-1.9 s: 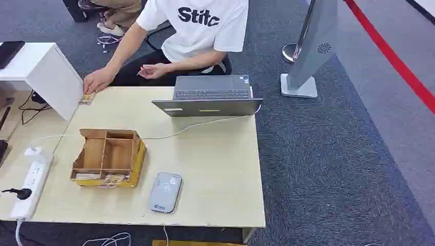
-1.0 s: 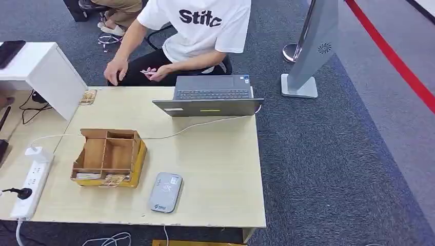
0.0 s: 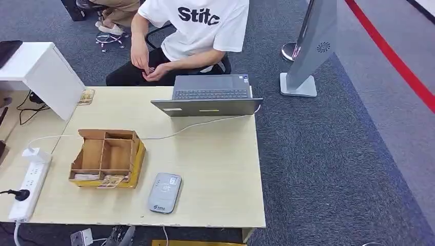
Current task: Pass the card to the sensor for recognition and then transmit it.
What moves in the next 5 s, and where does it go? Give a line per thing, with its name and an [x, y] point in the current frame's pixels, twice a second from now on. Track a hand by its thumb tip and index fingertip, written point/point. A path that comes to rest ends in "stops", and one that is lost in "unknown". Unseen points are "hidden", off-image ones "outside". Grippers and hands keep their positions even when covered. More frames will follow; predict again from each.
white ID card: [147, 71] [145, 69] [145, 68] [145, 67] [147, 67] [149, 66] [151, 66] [153, 63] [153, 53] [157, 51] [143, 57]
left robot hand: [132, 227]/[120, 227] [126, 231]/[111, 228] outside outside outside outside outside [45, 239]/[32, 243] [39, 239]/[26, 244] [31, 203]/[13, 211] [42, 150]/[14, 160]
human hand on the left: [148, 69]/[147, 73] [147, 67]/[145, 71] [144, 63]/[142, 68] [143, 60]/[141, 65] [146, 60]/[143, 65] [149, 60]/[146, 65] [151, 60]/[148, 64] [152, 56]/[149, 61] [152, 44]/[149, 48] [156, 40]/[153, 45] [139, 51]/[142, 57]

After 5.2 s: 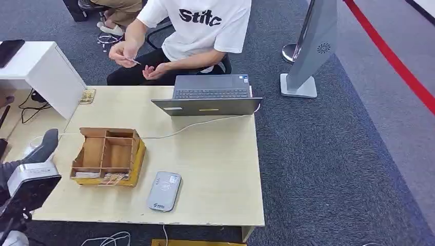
white ID card: [132, 60] [116, 68] [100, 76] [90, 86] [105, 101] [125, 129] [153, 185] [157, 202] [157, 212] [156, 202] [146, 146]
left robot hand: [53, 130]/[20, 141] [66, 115]/[44, 112] [80, 100]/[67, 84] [93, 90]/[89, 65] [107, 104]/[105, 89] [127, 131]/[127, 124] [156, 187]/[158, 178] [160, 206]/[162, 197] [159, 216]/[162, 207] [157, 206]/[160, 197] [148, 148]/[148, 141]
human hand on the left: [125, 58]/[133, 64] [110, 64]/[116, 72] [94, 71]/[100, 79] [88, 76]/[92, 85] [117, 78]/[118, 84] [142, 80]/[140, 84] [146, 82]/[143, 87] [147, 82]/[144, 87] [148, 82]/[145, 87] [148, 82]/[146, 87] [138, 80]/[134, 91]
human hand on the right: [150, 76]/[143, 71] [151, 75]/[145, 72] [152, 75]/[147, 73] [153, 74]/[148, 73] [156, 75]/[149, 73] [159, 76]/[150, 73] [159, 77]/[151, 74] [159, 77]/[151, 74] [159, 77]/[151, 74] [160, 77]/[152, 74] [160, 79]/[151, 71]

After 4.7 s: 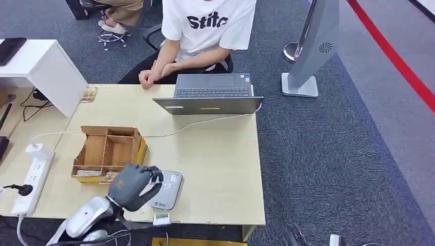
white ID card: [157, 181] [139, 122] [135, 106] [131, 90] [128, 73] [142, 101] stops
left robot hand: [160, 184]/[161, 176] [140, 124]/[140, 117] [133, 122]/[130, 102] [126, 119]/[120, 87] [119, 117]/[109, 71] [135, 157]/[146, 115] [132, 184]/[146, 145] [128, 197]/[138, 159] [121, 191]/[122, 153] [114, 190]/[115, 152] [112, 189]/[114, 150]
human hand on the left: [150, 81]/[148, 86] [129, 79]/[126, 94] [126, 77]/[125, 89] [122, 74]/[125, 84] [119, 72]/[124, 78] [146, 90]/[142, 94] [143, 88]/[139, 93] stops
human hand on the right: [162, 76]/[154, 73] [158, 80]/[149, 69] [157, 80]/[148, 69] [155, 79]/[147, 69] [154, 78]/[147, 69] [150, 69]/[150, 75] stops

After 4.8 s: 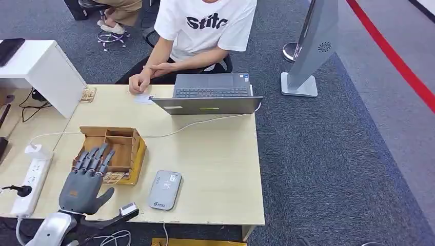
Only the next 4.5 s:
yellow patterned card: [111, 179] [111, 179] [111, 179] [111, 179] [111, 179] [111, 178] [111, 178] [109, 165] [95, 122] [79, 85]
left robot hand: [112, 189]/[113, 150] [112, 189]/[114, 150] [112, 189]/[115, 150] [113, 189]/[115, 150] [115, 191]/[118, 152] [116, 189]/[117, 157] [115, 183]/[115, 166] [111, 167]/[110, 159] [97, 124]/[95, 116] [83, 87]/[82, 80]
human hand on the left: [142, 87]/[138, 92] [142, 87]/[138, 92] [142, 87]/[138, 92] [142, 87]/[138, 92] [141, 87]/[137, 92] [128, 99]/[119, 104] [116, 119]/[104, 120] [108, 130]/[95, 130] [104, 119]/[87, 112] [99, 102]/[75, 85]
human hand on the right: [150, 67]/[150, 76] [150, 67]/[150, 76] [150, 67]/[150, 76] [150, 67]/[150, 76] [150, 68]/[150, 76] [152, 73]/[146, 75] [153, 73]/[146, 70] stops

